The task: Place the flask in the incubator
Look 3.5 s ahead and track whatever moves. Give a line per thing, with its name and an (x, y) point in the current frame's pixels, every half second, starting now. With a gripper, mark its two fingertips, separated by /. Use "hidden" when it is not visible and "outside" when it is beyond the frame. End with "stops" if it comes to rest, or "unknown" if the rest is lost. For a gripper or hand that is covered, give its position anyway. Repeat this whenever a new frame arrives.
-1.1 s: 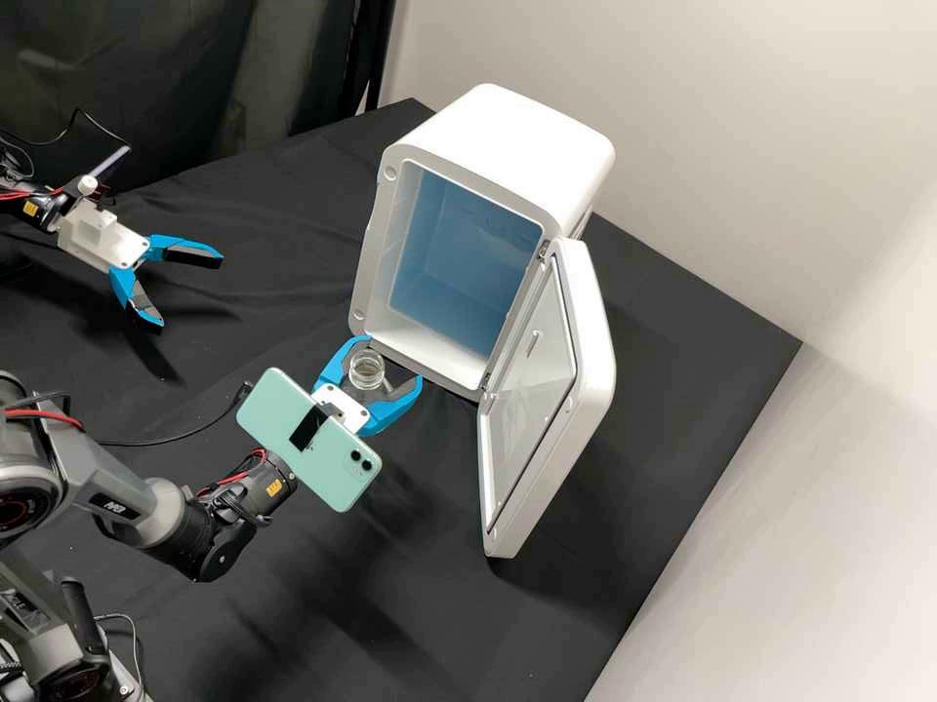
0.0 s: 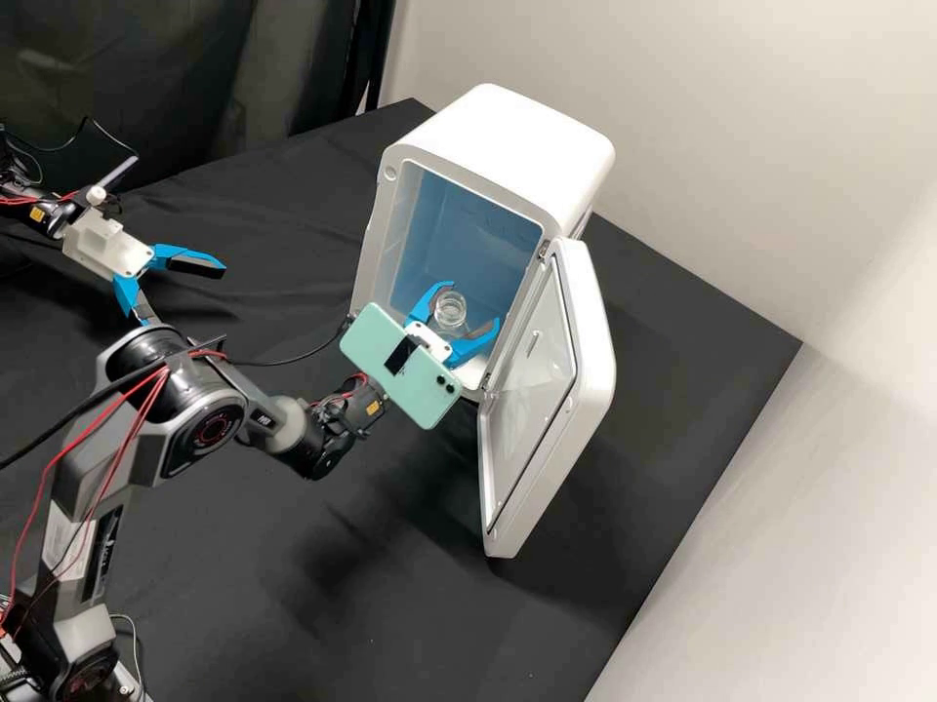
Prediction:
clear glass flask: (448, 316) (441, 296) (443, 281) (461, 275) (476, 269) stops
left gripper: (225, 271)/(161, 335) (227, 277)/(157, 341) (230, 282)/(159, 347) (234, 283)/(171, 351) (237, 285)/(182, 354) stops
right gripper: (451, 282)/(498, 320) (439, 270)/(487, 304) (438, 260)/(485, 292) (455, 255)/(500, 287) (470, 252)/(513, 282) (473, 253)/(515, 283) stops

